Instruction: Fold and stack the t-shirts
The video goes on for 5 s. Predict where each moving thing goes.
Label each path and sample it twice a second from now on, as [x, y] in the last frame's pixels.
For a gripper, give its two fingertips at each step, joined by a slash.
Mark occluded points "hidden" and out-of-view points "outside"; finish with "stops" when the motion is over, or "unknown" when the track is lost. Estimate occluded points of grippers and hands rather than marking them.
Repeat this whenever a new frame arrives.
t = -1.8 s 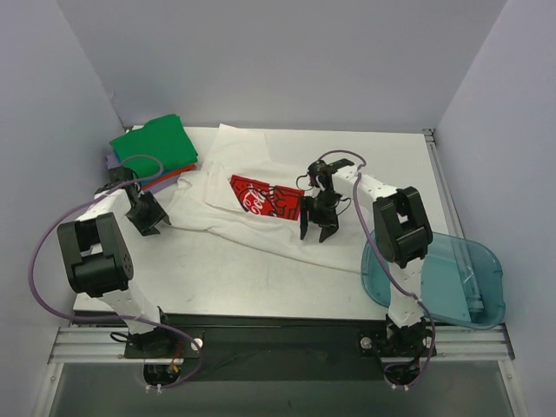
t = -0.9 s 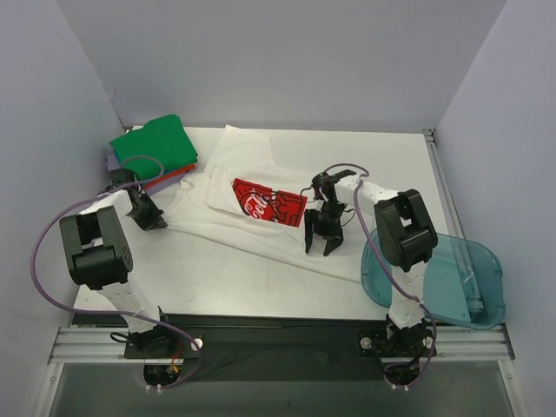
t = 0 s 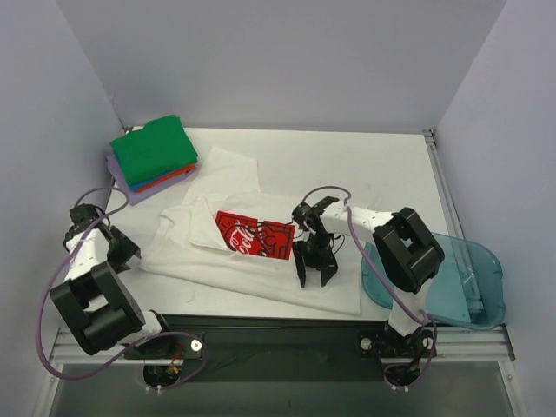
robot's left gripper: [130, 266]/[139, 256] [174, 238]/[182, 233] [186, 241]/[194, 236] [193, 242]/[195, 241] [210, 224]/[210, 224] [227, 214]/[227, 214] [238, 213]/[238, 213] [246, 214]/[246, 214] [245, 214]/[255, 212] [233, 191]/[248, 184] [195, 225]/[209, 216]
robot's right gripper: [303, 285]/[322, 283] [300, 269]/[320, 268] [304, 266]/[324, 265] [306, 265]/[326, 264] [309, 264]/[328, 264] [312, 266]/[332, 266] [313, 266]/[333, 267] [314, 269]/[334, 270] [314, 268]/[334, 269] [306, 254]/[326, 255] [301, 247]/[319, 247]

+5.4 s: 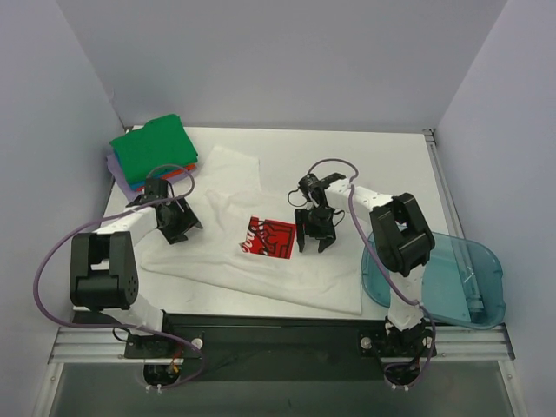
white t-shirt with red print: [255, 243] [252, 249] [249, 253] [248, 255] [248, 255] [248, 255] [248, 255] [248, 255] [253, 253] [259, 251] [261, 250]
robot's left gripper: [187, 239]/[201, 228] [183, 255]/[197, 242] [178, 266]/[192, 253] [167, 250]/[183, 237] [193, 181]/[209, 175] [208, 161]/[224, 158] [208, 161]/[224, 157] [207, 162]/[222, 158] [211, 161]/[226, 158] [212, 159]/[226, 156] [218, 153]/[230, 151]
robot's right gripper: [301, 251]/[319, 251] [301, 255]/[319, 255] [299, 258]/[317, 258] [299, 252]/[317, 252] [330, 197]/[346, 202] [345, 203]/[359, 209] [350, 206]/[362, 210] [353, 205]/[356, 207] [361, 208]/[363, 209] [371, 213]/[373, 214] [371, 212]/[373, 213]

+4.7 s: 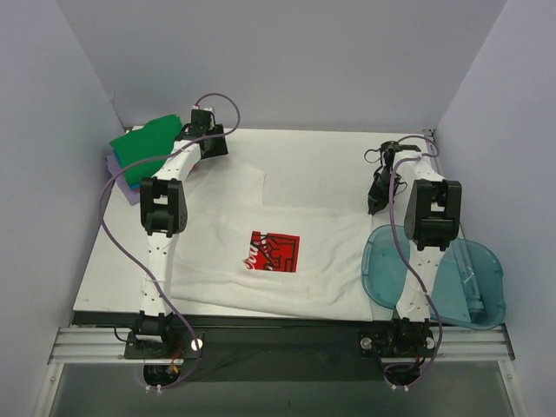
white t-shirt with red print: [261, 250] [261, 250] [261, 250] [259, 245] [257, 233] [255, 226] [255, 229] [255, 236] [255, 243] stops
robot's left gripper: [213, 155]/[226, 153] [220, 153]/[230, 151] [226, 153]/[226, 153] [227, 146]/[227, 146] [218, 125]/[218, 125] [215, 130]/[215, 130] [200, 149]/[200, 149] [180, 175]/[180, 175] [168, 193]/[168, 193] [158, 206]/[158, 206] [158, 220]/[158, 220]
robot's right gripper: [371, 213]/[373, 214] [371, 212]/[373, 213] [371, 211]/[373, 212] [363, 203]/[365, 204] [359, 184]/[361, 185] [359, 184]/[361, 185] [361, 195]/[364, 196] [361, 213]/[363, 214] [363, 221]/[366, 221] [364, 227]/[367, 228] [358, 230]/[372, 232]

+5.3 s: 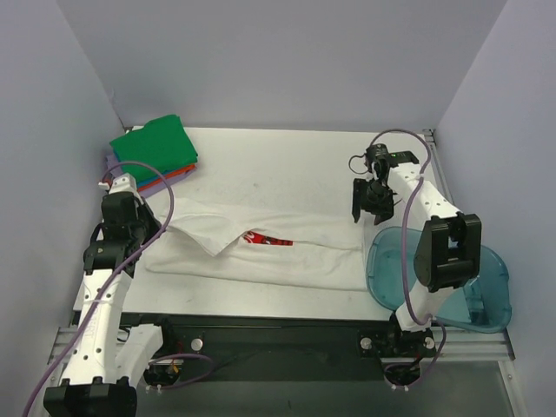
robot's left gripper: [159, 223]/[159, 223] [173, 242]/[173, 242] [170, 255]/[170, 255] [173, 259]/[173, 259] [175, 257]/[175, 257] [175, 257]/[175, 257] [174, 253]/[174, 253] [175, 251]/[175, 251] [175, 256]/[178, 255] [169, 250]/[178, 244] [194, 234]/[204, 227]
robot's right gripper: [356, 221]/[374, 223] [306, 212]/[322, 210] [249, 244]/[261, 241] [219, 263]/[230, 262] [209, 262]/[220, 262] [207, 265]/[215, 265] [211, 263]/[214, 263] [221, 256]/[224, 256] [227, 264]/[229, 264] [224, 264]/[240, 264] [275, 215]/[290, 217]

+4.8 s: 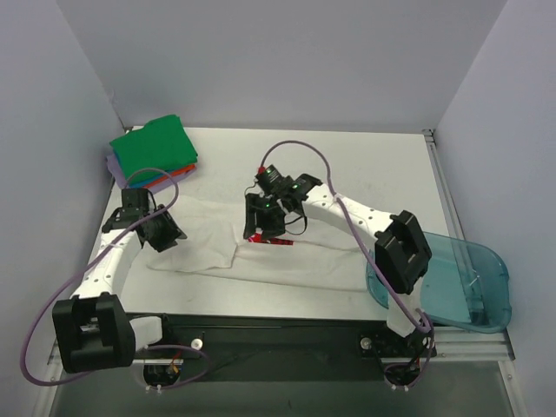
white t-shirt with red print: [255, 247] [255, 247] [260, 240] [269, 236] [273, 234] [274, 234] [274, 233] [275, 225] [274, 218] stops
robot's left gripper: [177, 242]/[185, 236] [202, 234]/[211, 227] [207, 229]/[216, 223] [225, 208]/[236, 204] [239, 186]/[249, 183] [248, 183]/[259, 180] [243, 206]/[254, 203] [253, 191]/[262, 187] [263, 176]/[272, 173] [259, 156]/[270, 154] [223, 272]/[236, 271]
robot's right gripper: [246, 236]/[262, 237] [293, 218]/[308, 221] [306, 240]/[321, 242] [306, 248]/[321, 252] [291, 266]/[306, 270] [294, 257]/[311, 259] [310, 287]/[325, 287] [287, 290]/[302, 289] [273, 279]/[290, 280] [293, 281]/[311, 281] [302, 291]/[317, 291]

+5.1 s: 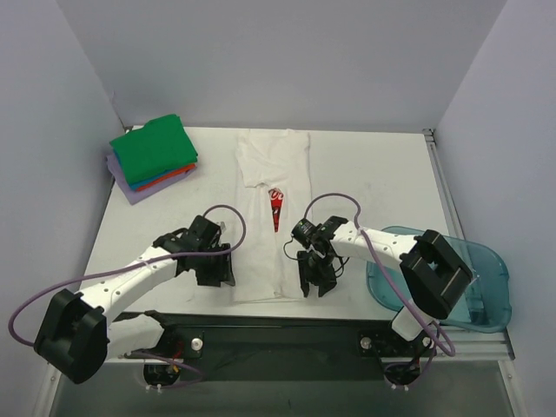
robot's left gripper: [221, 285]/[234, 283] [225, 293]/[238, 290] [232, 298]/[240, 296] [239, 298]/[239, 298] [234, 299]/[234, 299] [231, 300]/[231, 300] [223, 300]/[223, 300] [227, 277]/[227, 277] [230, 240]/[230, 240] [232, 215]/[232, 215] [228, 208]/[239, 201]
robot's right gripper: [306, 295]/[319, 294] [308, 292]/[318, 292] [311, 295]/[319, 294] [312, 296]/[315, 296] [312, 298]/[315, 298] [313, 299]/[316, 299] [317, 301]/[320, 301] [313, 268]/[316, 269] [308, 242]/[311, 242] [304, 213]/[307, 214] [299, 204]/[316, 208]

